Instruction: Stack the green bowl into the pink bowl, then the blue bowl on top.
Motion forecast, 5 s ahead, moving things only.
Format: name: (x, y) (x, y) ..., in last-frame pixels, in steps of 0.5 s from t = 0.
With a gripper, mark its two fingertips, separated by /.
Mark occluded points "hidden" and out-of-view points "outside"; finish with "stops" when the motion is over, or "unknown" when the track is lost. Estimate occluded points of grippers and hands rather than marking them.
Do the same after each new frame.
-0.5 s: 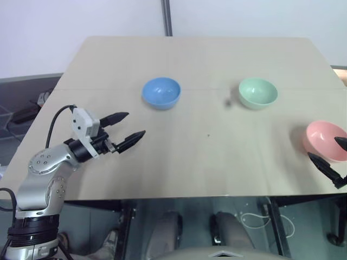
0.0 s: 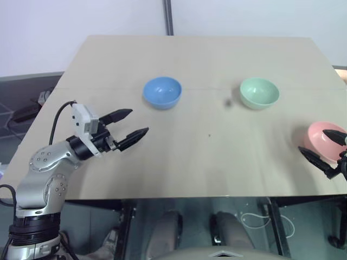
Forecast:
pink bowl: (327, 141) (292, 133) (257, 126) (233, 118) (229, 117) (225, 117) (226, 117) (231, 115) (232, 112) stops
green bowl: (259, 93) (259, 93) (259, 93) (259, 92) (261, 87) (264, 82) (249, 87) (230, 110) (233, 108) stops
blue bowl: (162, 93) (162, 93) (162, 93) (161, 93) (159, 93) (157, 93) (159, 92) (163, 91) (166, 89) (184, 83) (240, 81)
left gripper: (133, 110)/(149, 128) (141, 111)/(154, 132) (148, 112)/(160, 137) (153, 115)/(162, 142) (152, 116)/(163, 143) (152, 118)/(163, 144) (146, 106)/(163, 126) (148, 94)/(165, 112) (162, 92)/(171, 106) (188, 96)/(188, 102) (237, 92)/(237, 103)
right gripper: (298, 146)/(323, 131) (268, 143)/(287, 131) (239, 140)/(251, 132) (218, 131)/(225, 125) (231, 118)/(238, 113) (244, 105)/(251, 100) (235, 107)/(241, 99) (224, 121)/(230, 108) (235, 113)/(246, 99) (250, 116)/(263, 103) (273, 123)/(289, 113)

